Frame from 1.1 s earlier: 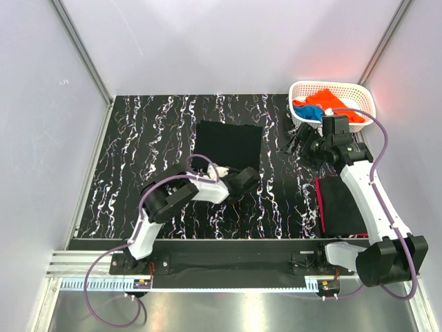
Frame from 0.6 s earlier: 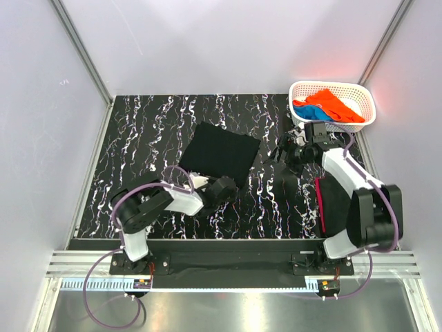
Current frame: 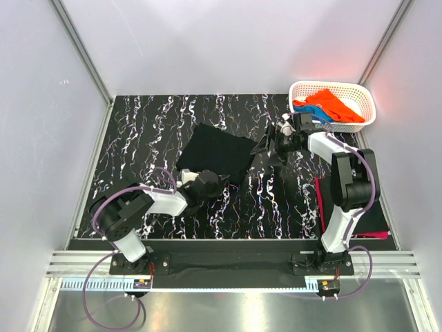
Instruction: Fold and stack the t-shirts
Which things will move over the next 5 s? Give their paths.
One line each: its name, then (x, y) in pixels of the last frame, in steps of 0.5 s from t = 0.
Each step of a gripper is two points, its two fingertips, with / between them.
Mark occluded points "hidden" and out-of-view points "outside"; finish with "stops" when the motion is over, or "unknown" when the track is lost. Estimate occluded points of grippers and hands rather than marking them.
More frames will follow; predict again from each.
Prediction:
folded black t-shirt: (217, 154) (217, 155) (217, 157) (214, 160) (230, 166) (265, 173) (306, 170) (323, 171) (334, 171) (336, 175) (338, 179)
left gripper: (229, 176)/(229, 181) (229, 174)/(229, 178) (229, 174)/(228, 179) (225, 181)/(224, 185) (227, 191)/(222, 199) (214, 197)/(211, 201) (209, 199)/(208, 203) (211, 202)/(209, 205) (213, 203)/(211, 206) (213, 204)/(212, 208) (214, 206)/(213, 210)
right gripper: (251, 152)/(268, 165) (240, 161)/(253, 176) (239, 158)/(250, 174) (242, 157)/(251, 164) (256, 153)/(261, 156) (289, 156)/(293, 160) (319, 141)/(323, 145) (342, 141)/(346, 145) (358, 142)/(361, 147) (360, 149)/(364, 154) (362, 157)/(366, 161)

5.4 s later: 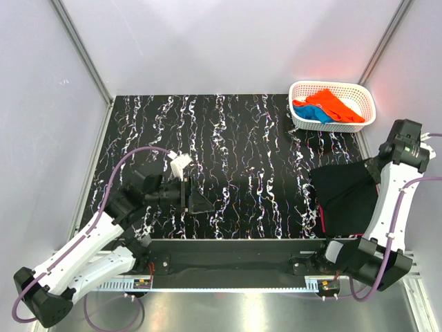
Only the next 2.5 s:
folded black t-shirt: (339, 183) (342, 191) (344, 199) (348, 202) stops
left gripper: (215, 207)/(213, 211) (215, 209)/(213, 213) (215, 211)/(213, 215) (215, 211)/(213, 215) (214, 205)/(213, 209) (202, 203)/(202, 207)
right gripper: (364, 163)/(367, 167) (366, 174)/(370, 179) (368, 182)/(372, 188) (358, 172)/(368, 185) (288, 168)/(304, 183) (244, 194)/(262, 207)

